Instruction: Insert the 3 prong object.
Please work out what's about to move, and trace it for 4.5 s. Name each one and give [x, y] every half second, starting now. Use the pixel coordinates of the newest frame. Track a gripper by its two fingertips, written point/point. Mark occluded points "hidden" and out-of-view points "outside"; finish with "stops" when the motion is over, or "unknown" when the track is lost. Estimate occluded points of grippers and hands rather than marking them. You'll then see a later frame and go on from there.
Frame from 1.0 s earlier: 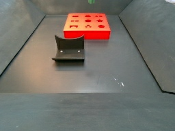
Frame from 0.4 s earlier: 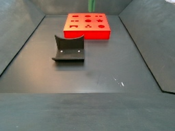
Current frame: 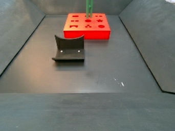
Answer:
green three-prong peg: [89, 4] [87, 6] [87, 7] [87, 8] [88, 9] [88, 10] [89, 10] [89, 10] [89, 13] [88, 19]
robot gripper: outside outside outside outside [85, 0]/[92, 1] [85, 0]/[92, 1] [86, 0]/[93, 1] [86, 0]/[93, 2] [86, 3]/[93, 6] [85, 10]/[92, 13]

